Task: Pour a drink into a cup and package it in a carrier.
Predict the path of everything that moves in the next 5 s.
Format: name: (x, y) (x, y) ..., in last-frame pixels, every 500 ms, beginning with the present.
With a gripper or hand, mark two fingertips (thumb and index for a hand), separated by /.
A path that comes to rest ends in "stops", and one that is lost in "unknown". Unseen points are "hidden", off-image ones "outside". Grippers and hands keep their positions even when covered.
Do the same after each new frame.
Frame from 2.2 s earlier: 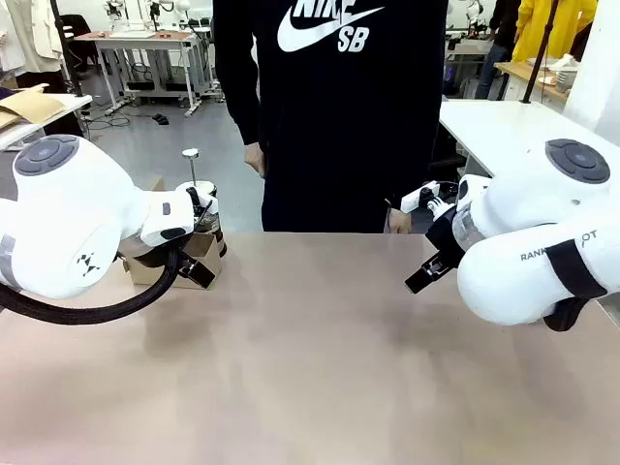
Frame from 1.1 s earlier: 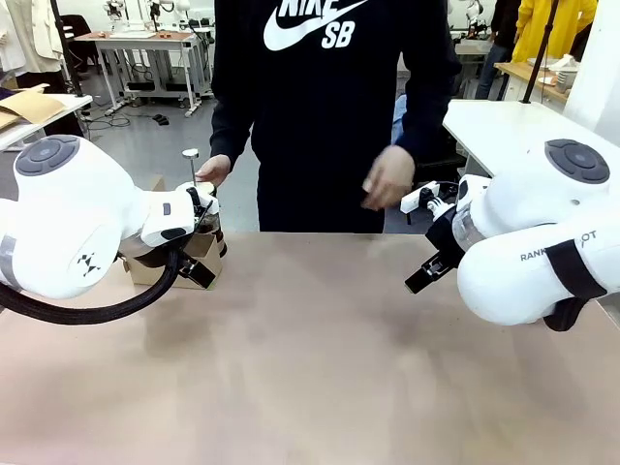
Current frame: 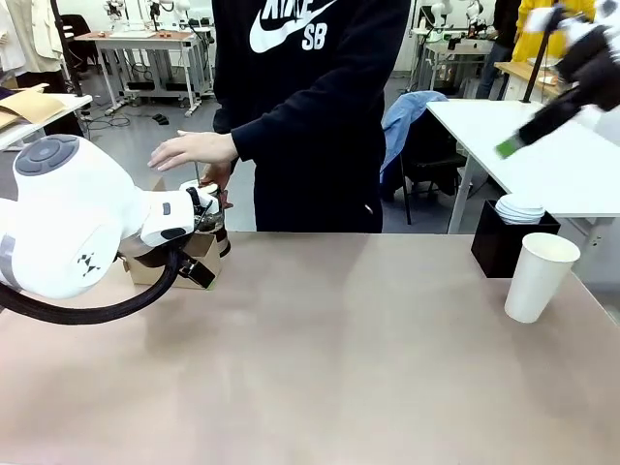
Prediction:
glass French press: (206, 219) (206, 219) (206, 219) (206, 219) (206, 219) (206, 219) (206, 219) (206, 219) (206, 219) (211, 204) (215, 182)
hand on the left: (201, 181)/(221, 197) (202, 181)/(221, 197) (202, 181)/(222, 197) (202, 181)/(222, 197) (202, 181)/(222, 197) (203, 181)/(222, 197) (203, 181)/(223, 197) (204, 181)/(223, 197) (204, 181)/(224, 198) (207, 167)/(223, 183) (209, 144)/(221, 160)
hand on the right: (178, 132)/(149, 165) (178, 136)/(152, 167) (178, 140)/(155, 170) (177, 143)/(155, 172) (176, 147)/(156, 174) (177, 150)/(159, 176) (178, 151)/(161, 178) (179, 153)/(163, 182) (177, 156)/(164, 184) (179, 151)/(171, 180) (182, 133)/(178, 165)
robot's right gripper: (541, 138)/(519, 153) outside outside outside outside (591, 270)/(603, 298) (586, 270)/(598, 297) (568, 271)/(578, 295) (562, 266)/(569, 289) (543, 267)/(550, 289) (529, 268)/(537, 291)

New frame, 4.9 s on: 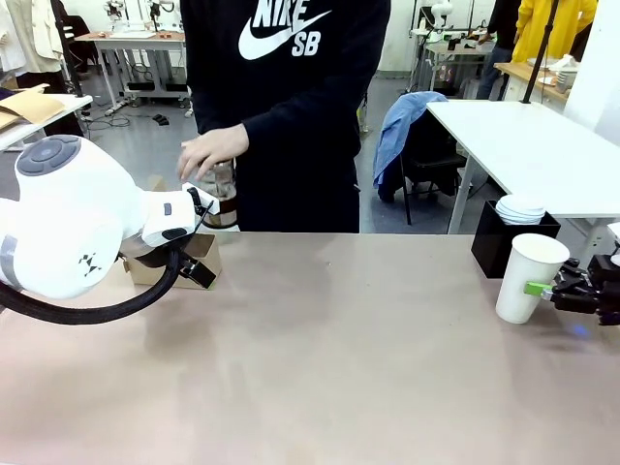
glass French press: (215, 190) (215, 150) (219, 139) (230, 137) (247, 132) (274, 132) (301, 138) (327, 147) (329, 150) (332, 151) (336, 149)
white paper cup: (530, 278) (527, 279) (526, 274) (503, 246) (437, 212) (382, 207) (370, 208) stops
hand on the left: (209, 152)/(222, 169) (206, 112)/(216, 127) (208, 100)/(217, 115) (219, 98)/(225, 113) (239, 93)/(240, 109) (264, 94)/(261, 113) (288, 99)/(285, 120) (327, 111)/(318, 129) (347, 112)/(330, 129) (358, 116)/(340, 130) (366, 118)/(349, 129)
hand on the right: (182, 144)/(178, 175) (181, 87)/(176, 124) (187, 70)/(180, 106) (210, 72)/(199, 91) (248, 72)/(235, 78) (278, 68)/(272, 82) (298, 73)/(310, 92) (333, 85)/(344, 108) (354, 93)/(363, 126) (359, 101)/(373, 136) (363, 102)/(380, 139)
robot's right gripper: (531, 268)/(539, 291) (525, 269)/(532, 289) (525, 267)/(531, 286) (513, 233)/(508, 248) (427, 197)/(416, 210) (382, 195)/(370, 206) (375, 198)/(364, 209) stops

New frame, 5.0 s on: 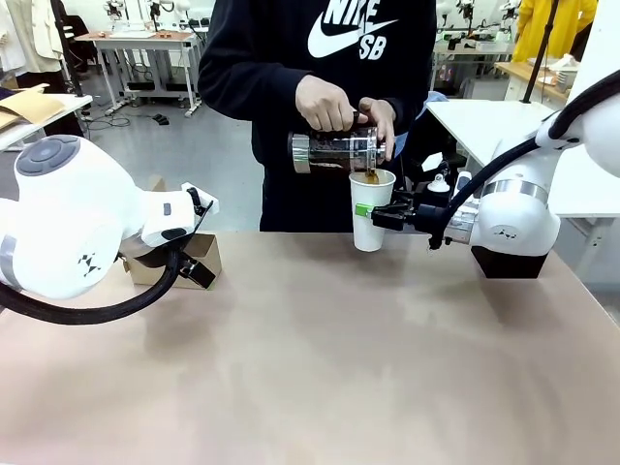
glass French press: (336, 149) (337, 148) (338, 149) (337, 156) (275, 169) (209, 199) (186, 214) stops
hand on the left: (366, 118)/(349, 129) (367, 117)/(350, 127) (362, 116)/(346, 127) (329, 117)/(323, 135) (271, 127)/(263, 147) (214, 161)/(213, 177) (197, 179)/(201, 193) (213, 199)/(214, 210) (248, 229)/(243, 236) (275, 228)/(270, 235) (305, 217)/(307, 227)
hand on the right: (363, 102)/(380, 139) (365, 101)/(381, 139) (362, 99)/(377, 135) (344, 88)/(356, 115) (275, 99)/(272, 123) (215, 132)/(193, 160) (195, 146)/(173, 177) (266, 159)/(256, 183) (414, 185)/(423, 194) (528, 199)/(543, 208) (530, 199)/(549, 206)

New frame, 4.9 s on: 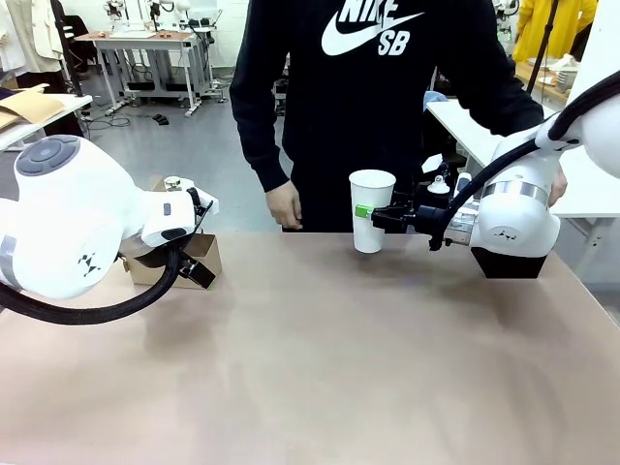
glass French press: (184, 214) (184, 214) (184, 214) (184, 214) (184, 214) (184, 214) (184, 214) (184, 214) (184, 214) (185, 213) (210, 201)
white paper cup: (371, 211) (371, 211) (371, 211) (371, 211) (372, 212) (372, 213) (370, 212) (370, 212) (370, 212) (373, 189) (381, 133)
white plastic cup lid: hidden hidden hidden (377, 172) (376, 176) (375, 180) (373, 180) (373, 179) (373, 179) (376, 154) (385, 86)
hand on the left: (299, 217)/(300, 228) (327, 215)/(336, 225) (344, 217)/(347, 246) (354, 213)/(361, 256) (352, 208)/(361, 255) (351, 203)/(361, 254) (303, 220)/(296, 236) (239, 228)/(231, 232) (200, 195)/(203, 205) (188, 176)/(195, 191) (210, 162)/(216, 176)
hand on the right: (530, 199)/(549, 205) (531, 199)/(549, 207) (449, 146)/(456, 163) (364, 160)/(366, 177) (357, 166)/(360, 182) (350, 172)/(354, 187) (394, 186)/(406, 191) outside (381, 224)/(387, 232) (386, 228)/(393, 234) (380, 226)/(388, 233)
robot's right gripper: (376, 201)/(365, 212) (376, 201)/(365, 212) (376, 201)/(365, 212) (376, 201)/(365, 212) (378, 202)/(366, 212) (378, 202)/(367, 212) (376, 201)/(365, 212) (376, 201)/(365, 212) (376, 201)/(365, 212) (378, 189)/(366, 199) (384, 116)/(375, 126)

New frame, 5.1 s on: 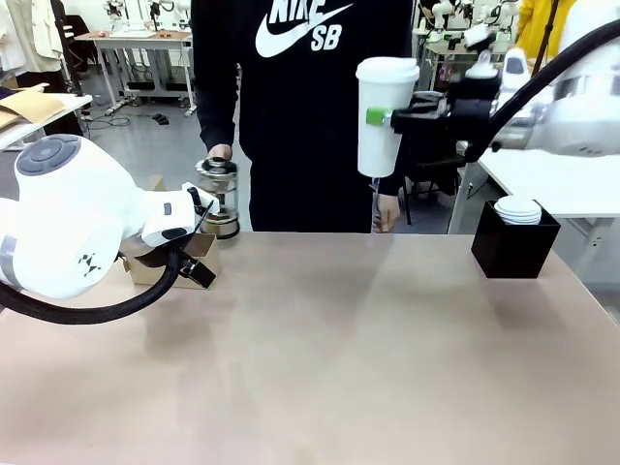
glass French press: (218, 197) (300, 185) (381, 150) (442, 111) (477, 111) (512, 110) (533, 109) stops
white paper cup: (384, 119) (398, 104) stops
white plastic cup lid: (387, 69) (403, 47) (400, 51) stops
hand on the left: (217, 158)/(223, 171) (285, 154)/(287, 171) (354, 137)/(353, 149) outside outside outside outside outside outside outside (434, 162)/(436, 170)
hand on the right: (377, 224)/(385, 232) (366, 201)/(370, 205) outside outside outside outside outside outside outside outside outside
robot's left gripper: (219, 290)/(188, 268) (219, 290)/(188, 268) (219, 290)/(188, 268) (219, 290)/(188, 268) (208, 262)/(171, 243) (199, 195)/(153, 182) (179, 169)/(134, 165) (187, 185)/(143, 182) (188, 185)/(144, 182) (180, 193)/(162, 192) (173, 195)/(168, 195)
robot's right gripper: (386, 103)/(378, 113) (399, 90)/(394, 99) stops

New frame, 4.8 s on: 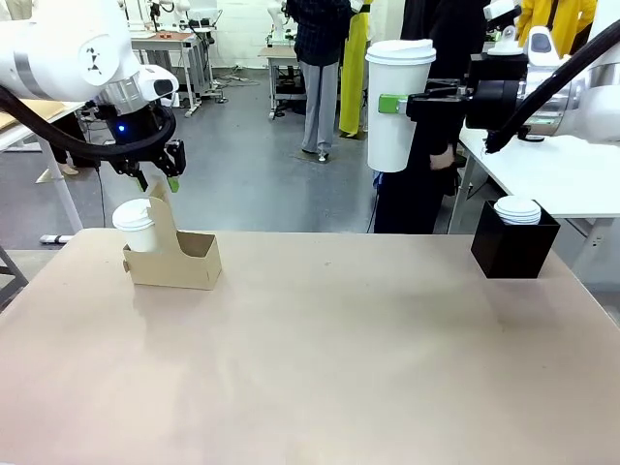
brown cardboard cup carrier: (171, 247) (171, 248) (171, 248) (188, 248) (227, 249) (268, 292) (289, 320) (294, 324) stops
white paper cup with lid: (142, 237) (142, 237) (142, 237) (157, 236) (192, 235) (234, 277) (257, 306) (262, 310) stops
hand on the left: (432, 159)/(432, 169) (437, 166)/(441, 173) (441, 171)/(449, 176) (440, 170)/(448, 175) (438, 169)/(447, 174) (432, 167)/(441, 173) (429, 164)/(437, 170) (406, 163)/(409, 168) (377, 162)/(376, 166) outside outside
robot's left gripper: (185, 192)/(154, 190) (174, 199)/(166, 198) (171, 199)/(170, 199) (177, 188)/(176, 188) (226, 181)/(225, 181) (275, 233)/(274, 233) (300, 262)/(299, 262) (310, 265)/(309, 265) (309, 264)/(308, 264) (309, 264)/(308, 264) (318, 260)/(300, 260)

